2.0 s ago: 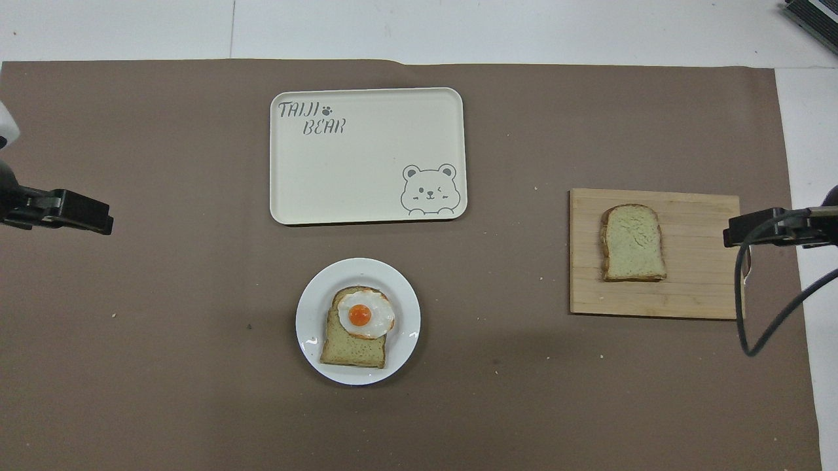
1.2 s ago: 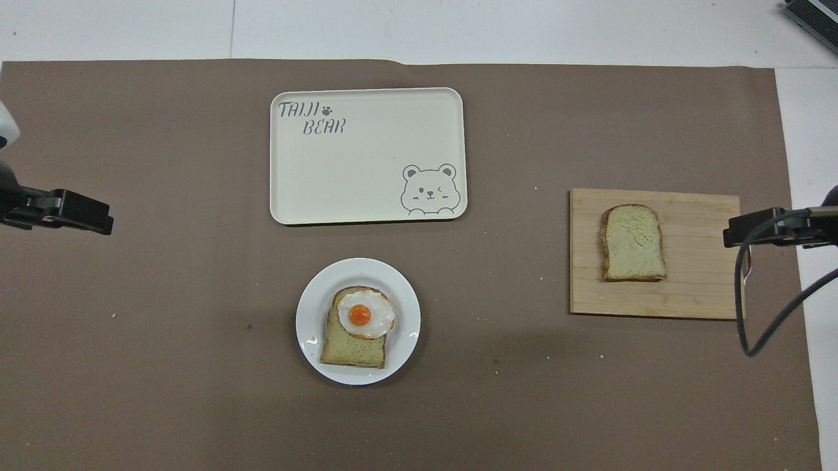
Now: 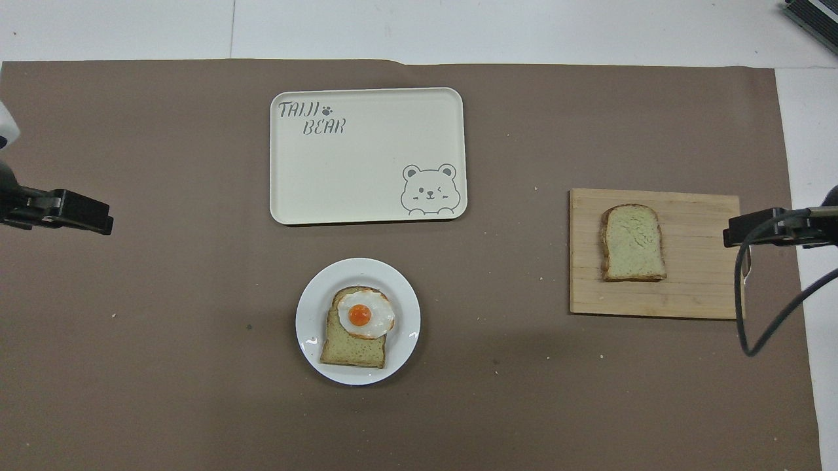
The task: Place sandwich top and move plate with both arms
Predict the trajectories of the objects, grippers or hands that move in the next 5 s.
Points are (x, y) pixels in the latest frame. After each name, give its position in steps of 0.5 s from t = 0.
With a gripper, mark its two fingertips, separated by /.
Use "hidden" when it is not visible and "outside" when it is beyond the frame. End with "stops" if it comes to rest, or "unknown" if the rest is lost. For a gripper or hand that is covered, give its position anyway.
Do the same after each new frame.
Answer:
robot's right gripper: (804, 239)/(730, 238) (804, 239)/(730, 238) (804, 239)/(730, 238) (801, 234)/(727, 233) (761, 226)/(697, 227) (720, 207)/(667, 210) (695, 200)/(651, 204) (677, 214)/(638, 218) (669, 224)/(637, 228) (654, 225)/(644, 225) (654, 216)/(650, 217)

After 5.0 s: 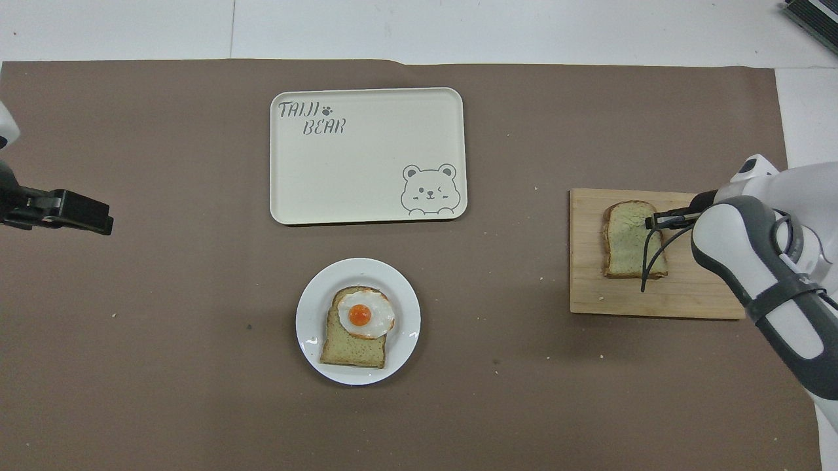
plain bread slice: (635, 239) (636, 236) (606, 249) (545, 262) (466, 282) (387, 302) (355, 312) (353, 317) stops
robot's left gripper: (103, 226)/(28, 222) (103, 226)/(28, 222) (103, 226)/(28, 222) (103, 226)/(28, 222) (103, 226)/(28, 222) (103, 226)/(28, 222) (103, 226)/(28, 222) (103, 226)/(28, 222) (124, 231)/(52, 226) (181, 248)/(121, 245) (246, 259)/(195, 253)
robot's right gripper: (654, 215)/(650, 216) (659, 217)/(655, 217) (631, 229)/(626, 229) (568, 242)/(563, 241) (488, 264)/(483, 263) (411, 278)/(405, 277) (375, 294)/(369, 294) (380, 300)/(375, 301) (389, 297)/(373, 299) (427, 264)/(380, 275) (511, 222)/(457, 230)

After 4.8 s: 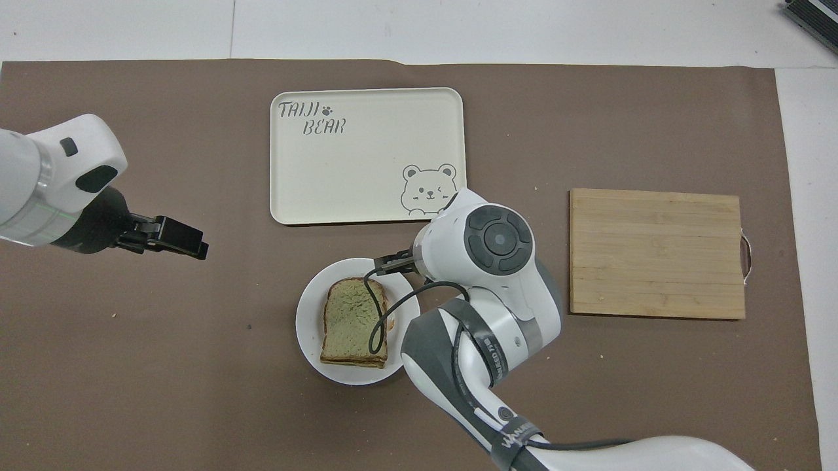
plain bread slice: (355, 319) (355, 319) (355, 319) (355, 319) (355, 319) (355, 319) (355, 319) (357, 323) (366, 322) (372, 316) (367, 288)
round white plate: (357, 321) (357, 321) (357, 321) (357, 321) (357, 321) (357, 321) (357, 321) (361, 323) (366, 322) (370, 318) (367, 291)
bread slice with egg topping: (355, 327) (355, 327) (355, 327) (355, 327) (355, 327) (355, 327) (355, 327) (357, 330) (363, 329) (368, 325) (364, 299)
fried egg: (365, 314) (365, 314) (365, 314) (365, 314) (365, 314) (365, 314) (365, 314) (369, 318) (374, 316) (378, 311) (376, 284)
robot's left gripper: (217, 253)/(162, 248) (265, 264)/(218, 258) (287, 284)/(245, 277) (304, 307)/(265, 297) (316, 320)/(280, 309) (316, 323)/(293, 315) (321, 325)/(302, 318) (325, 322)/(319, 321) (332, 326)/(329, 325) (330, 319)/(328, 319) (325, 296)/(323, 296)
robot's right gripper: (463, 240)/(414, 250) (540, 213)/(484, 218) (612, 201)/(548, 201) (660, 193)/(591, 187) (729, 199)/(655, 183) (806, 214)/(731, 189) outside/(790, 219) (827, 253)/(754, 247) (807, 257)/(733, 250) (820, 257)/(746, 248) (820, 257)/(746, 248)

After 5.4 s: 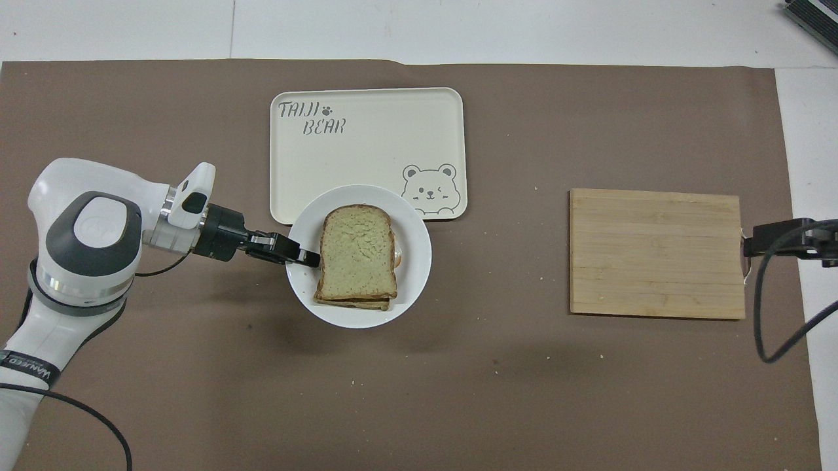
plain bread slice: (356, 254) (361, 202) (366, 168) (368, 154) (370, 160) stops
round white plate: (359, 256) (362, 205) (367, 172) (368, 157) (370, 164) stops
bread slice with egg topping: (356, 264) (360, 213) (364, 180) (366, 165) stops
fried egg: (368, 250) (372, 198) (376, 165) (376, 152) (378, 158) stops
robot's left gripper: (314, 251)/(313, 251) (318, 202)/(317, 203) (325, 172)/(324, 173) (327, 167)/(326, 168) (328, 167)/(326, 168) (323, 167)/(319, 169) (302, 146)/(270, 146) (244, 130)/(201, 122) (170, 143)/(113, 140) (123, 177)/(56, 179) (116, 207)/(46, 210)
robot's right gripper: (828, 258)/(754, 248) (821, 257)/(747, 248) (824, 258)/(750, 248) (829, 258)/(755, 247) (834, 259)/(761, 247) (826, 257)/(753, 247) (826, 257)/(753, 247) (820, 241)/(745, 240) (816, 227)/(742, 226) stops

